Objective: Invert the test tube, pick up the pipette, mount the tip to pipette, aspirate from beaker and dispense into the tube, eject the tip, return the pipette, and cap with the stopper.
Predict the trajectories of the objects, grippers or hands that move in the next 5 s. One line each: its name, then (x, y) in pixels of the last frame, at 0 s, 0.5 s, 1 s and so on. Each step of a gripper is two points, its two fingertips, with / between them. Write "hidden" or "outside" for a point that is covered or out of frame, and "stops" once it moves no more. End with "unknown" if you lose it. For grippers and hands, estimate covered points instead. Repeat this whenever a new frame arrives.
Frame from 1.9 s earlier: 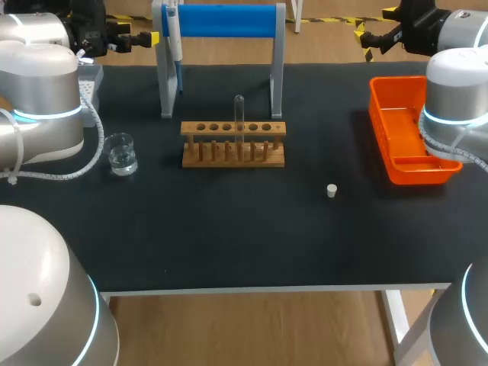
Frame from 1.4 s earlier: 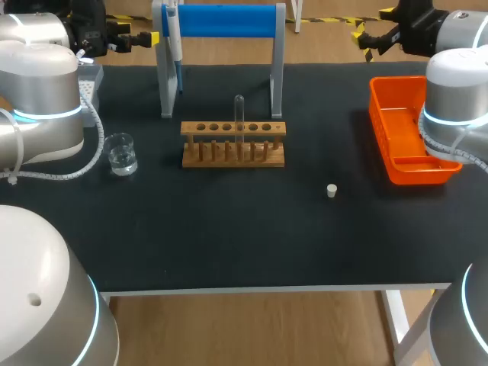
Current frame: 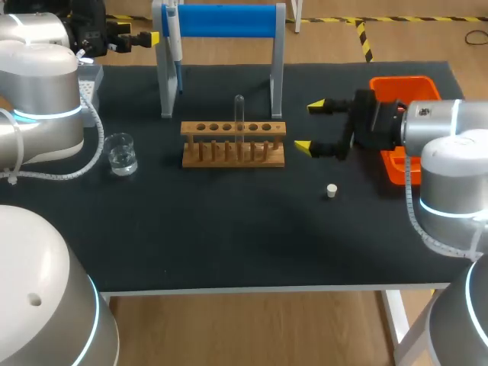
robot's left gripper: (132, 26)/(156, 34) (143, 42)/(166, 53) (155, 97)/(177, 117) (162, 123)/(183, 146) stops
robot's right gripper: (294, 143)/(305, 111) (294, 143)/(305, 112) (294, 143)/(305, 112) (294, 143)/(305, 112) (294, 143)/(305, 112) (292, 139)/(301, 107) (280, 127)/(281, 98) (265, 129)/(260, 102) (254, 127)/(248, 101) (244, 122)/(239, 103) (237, 122)/(232, 104)

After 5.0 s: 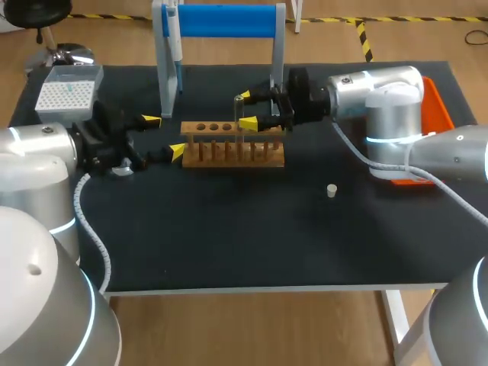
clear glass test tube: (239, 126) (239, 126) (239, 126) (239, 126) (239, 126) (239, 125) (239, 122) (239, 117) (239, 112) (239, 106) (241, 103)
robot's right gripper: (237, 122)/(232, 104) (231, 118)/(228, 104) (229, 117)/(226, 106) (229, 117)/(227, 109) (231, 117)/(230, 112) (230, 116)/(229, 110) (231, 111)/(230, 105) (230, 106)/(229, 100) (230, 99)/(229, 93) (230, 92)/(229, 86) (232, 87)/(231, 81)

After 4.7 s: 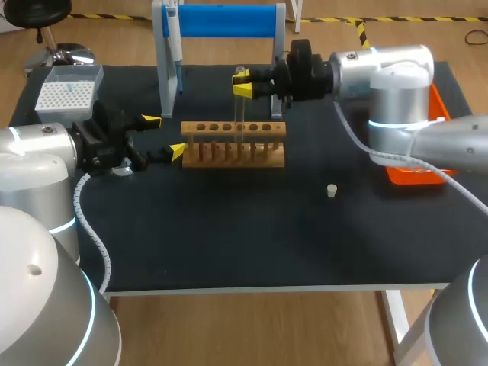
clear glass test tube: (239, 104) (242, 103) (246, 106) (256, 114) (256, 122) stops
robot's left gripper: (162, 122)/(183, 145) (162, 122)/(183, 145) (162, 122)/(183, 145) (162, 122)/(183, 145) (162, 122)/(183, 145) (162, 122)/(183, 145) (162, 122)/(183, 145) (162, 122)/(183, 145) (177, 114)/(195, 147) (182, 114)/(200, 151) (199, 119)/(215, 160)
robot's right gripper: (231, 88)/(230, 82) (233, 88)/(232, 82) (237, 85)/(237, 80) (248, 85)/(247, 85) (244, 91)/(243, 95) (244, 95)/(244, 102) stops

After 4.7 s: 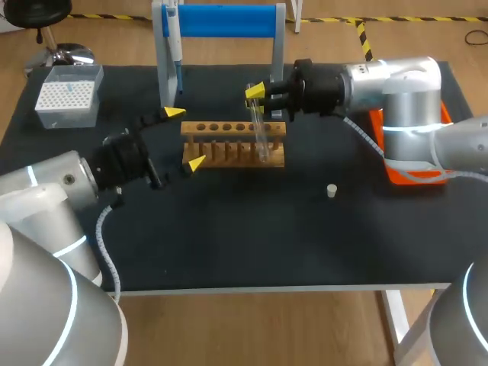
robot's left gripper: (186, 114)/(204, 154) (206, 121)/(218, 161) (221, 117)/(225, 153) (237, 118)/(238, 151) (251, 124)/(251, 155) (265, 123)/(263, 155) (269, 118)/(267, 150) (272, 119)/(269, 147) (273, 125)/(271, 142) (272, 132)/(271, 139) (272, 131)/(272, 138)

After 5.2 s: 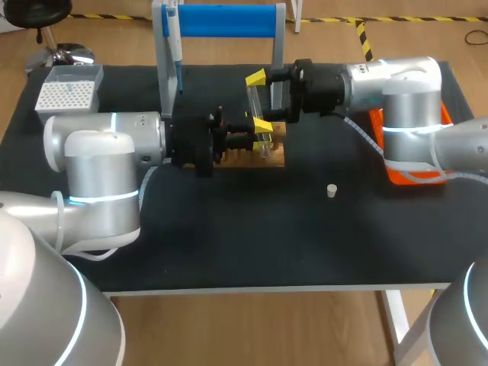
clear glass test tube: (258, 120) (258, 120) (258, 120) (258, 120) (258, 120) (258, 120) (258, 120) (257, 117) (253, 110) (249, 102) (243, 95)
robot's left gripper: (272, 131)/(272, 138) (272, 131)/(271, 138) (272, 131)/(271, 138) (272, 132)/(271, 138) (272, 132)/(271, 138) (272, 132)/(271, 138) (272, 132)/(271, 138) (272, 132)/(271, 138) (266, 124)/(266, 132) (254, 97)/(254, 106) (251, 87)/(251, 97)
robot's right gripper: (244, 83)/(243, 113) (260, 84)/(259, 109) (289, 99)/(291, 110) (291, 124)/(302, 116) (289, 132)/(303, 118) (287, 141)/(299, 119) (279, 149)/(291, 125) (279, 156)/(293, 132) stops

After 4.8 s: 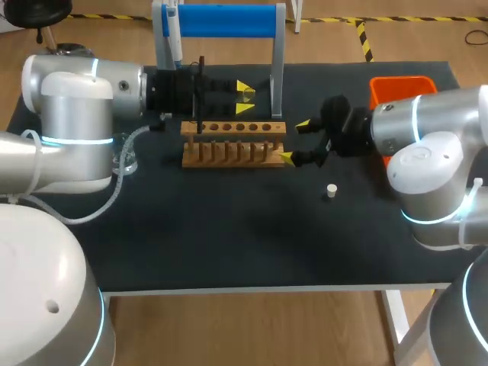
clear glass test tube: (246, 98) (237, 92) (228, 86) (226, 83) (226, 83) (226, 83) (226, 83) (226, 83) (234, 86) (242, 89) (244, 92)
robot's left gripper: (255, 94)/(254, 104) (235, 68)/(236, 76) (232, 64)/(234, 70) (235, 64)/(238, 70) (235, 65)/(238, 71) (235, 65)/(238, 71) (235, 65)/(238, 71) (235, 65)/(238, 71) (246, 64)/(249, 71) (253, 70)/(256, 76) (253, 73)/(255, 79)
robot's right gripper: (280, 157)/(294, 132) (280, 157)/(294, 132) (280, 157)/(293, 132) (280, 157)/(293, 132) (278, 156)/(291, 130) (272, 161)/(285, 135) (269, 161)/(282, 136) stops

